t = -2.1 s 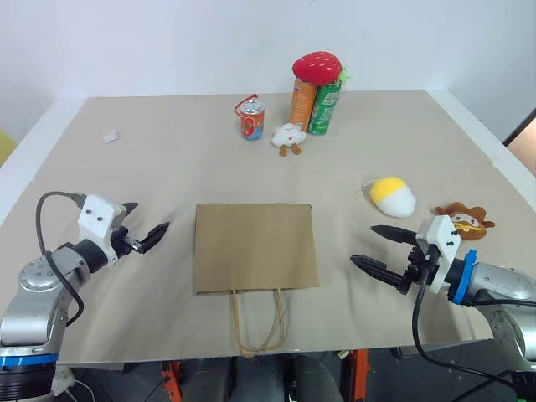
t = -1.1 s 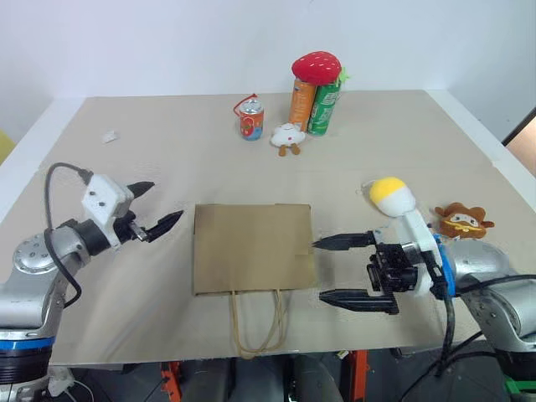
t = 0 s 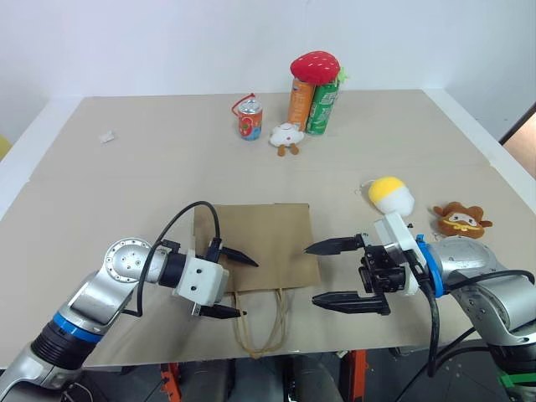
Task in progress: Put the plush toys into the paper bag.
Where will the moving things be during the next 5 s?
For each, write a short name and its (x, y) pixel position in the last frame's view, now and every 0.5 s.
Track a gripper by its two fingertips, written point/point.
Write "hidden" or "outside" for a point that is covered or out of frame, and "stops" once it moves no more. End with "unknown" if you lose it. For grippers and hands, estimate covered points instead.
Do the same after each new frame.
brown paper bag: (255, 248) (256, 244) (255, 212) (262, 204) (267, 200) (268, 201) (269, 192) (269, 188) (270, 189) (272, 194) (273, 195)
yellow and white plush toy: (392, 197) (389, 196) (389, 196) (388, 196) (385, 195) (382, 193) (382, 193) (382, 193) (383, 193) (386, 193) (380, 190)
brown plush toy: (461, 220) (459, 219) (459, 219) (457, 219) (455, 217) stops
left gripper: (259, 265)/(247, 313) (265, 277)/(256, 305) (255, 233)/(254, 237) (266, 204)/(265, 208) (270, 185)/(270, 188) (271, 153)/(273, 157) (284, 133)/(285, 138) (271, 155)/(273, 159) (263, 170)/(264, 173) (266, 171)/(268, 174) (268, 167)/(270, 171)
right gripper: (304, 250)/(312, 299) (305, 250)/(310, 298) (307, 244)/(309, 291) (291, 229)/(290, 257) (271, 218)/(268, 223) (271, 228)/(268, 232) (271, 227)/(267, 230) (293, 206)/(283, 218) (328, 192)/(318, 208) (363, 191)/(357, 203) (379, 187)/(375, 196)

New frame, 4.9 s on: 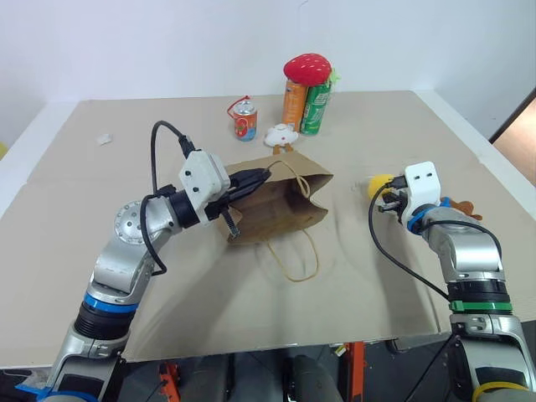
brown paper bag: (274, 198) (271, 186) (273, 188) (280, 188) (281, 190) (280, 190) (280, 190) (280, 191) (282, 189) (277, 187) (277, 186)
yellow and white plush toy: (388, 193) (351, 175) (281, 193) stops
brown plush toy: (451, 216) (450, 214) hidden hidden (457, 218) (455, 214) (450, 207) (446, 200) (378, 159) (323, 202) (285, 205)
left gripper: (269, 170)/(271, 173) (263, 156)/(265, 159) (272, 153)/(274, 157) (275, 155)/(276, 158) (272, 161)/(274, 164) (272, 162)/(274, 165) (272, 162)/(273, 165) (271, 162)/(273, 166) (271, 162)/(272, 166) (270, 164)/(271, 168) (265, 160)/(267, 164)
right gripper: (384, 191)/(381, 199) (355, 170)/(349, 183) (285, 188)/(280, 199) (287, 170)/(279, 194) (400, 177)/(376, 186) (438, 181)/(408, 187) (442, 188)/(424, 194) (446, 195)/(439, 200) (394, 162)/(392, 167) (350, 198)/(348, 202) (307, 206)/(306, 209)

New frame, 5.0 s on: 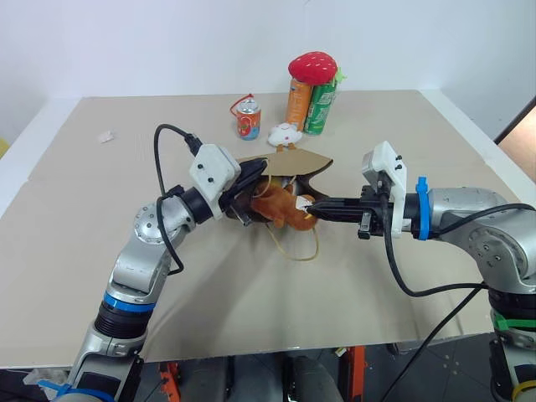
brown paper bag: (277, 186) (276, 185) (277, 185) (276, 187) (276, 188) (277, 188) (278, 188) (285, 195) (291, 203) (296, 209) (305, 217)
yellow and white plush toy: (278, 191) (277, 190) (278, 191) (276, 189) (275, 188) (275, 188) (275, 188) (286, 196) (297, 204) (307, 211) (317, 215)
brown plush toy: (285, 205) (308, 210) (281, 186) (271, 199) (267, 203) (269, 204) (267, 203) (274, 208) (280, 213) (287, 219) (306, 228)
left gripper: (265, 160)/(267, 164) (265, 159)/(266, 163) (268, 157)/(270, 161) (269, 158)/(271, 162) (269, 158)/(271, 162) (270, 159)/(271, 162) (270, 159)/(271, 162) (267, 156)/(275, 169) (264, 152)/(279, 176) (263, 151)/(281, 184) (263, 159)/(281, 191)
right gripper: (307, 206)/(306, 209) (332, 208)/(330, 211) (297, 179)/(296, 183) (296, 178)/(287, 197) (338, 220)/(325, 245) (321, 236)/(304, 252) (311, 239)/(308, 242) (331, 214)/(325, 226) (351, 190)/(341, 210) (376, 168)/(363, 193) (394, 142)/(381, 158)

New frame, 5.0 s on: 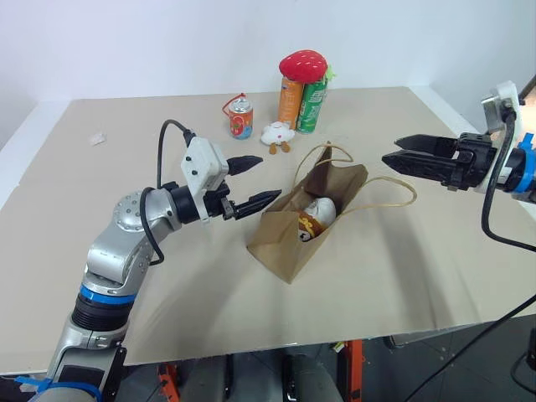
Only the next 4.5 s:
brown paper bag: (305, 217) (301, 216) (301, 216) (299, 215) (298, 214) (299, 213) (300, 212) (295, 225) (288, 241) (286, 258)
yellow and white plush toy: (317, 215) (312, 214) (310, 213) (308, 211) (306, 209) hidden hidden hidden hidden hidden
brown plush toy: (306, 228) (302, 226) (300, 225) (296, 223) (293, 221) hidden hidden hidden hidden hidden
left gripper: (263, 159)/(281, 191) (265, 173)/(282, 208) (265, 186)/(282, 222) (270, 193)/(289, 231) (275, 200)/(295, 240) (276, 202)/(289, 225) (277, 206)/(279, 209) (264, 211)/(265, 216) (248, 219)/(249, 224) (238, 231)/(241, 242)
right gripper: (394, 142)/(381, 158) (401, 202)/(399, 205) (359, 220)/(357, 223) (324, 226)/(323, 229) (290, 232)/(288, 235) (290, 232)/(288, 235) (290, 232)/(288, 235) (324, 200)/(327, 222) (361, 163)/(366, 198) (366, 160)/(374, 199)

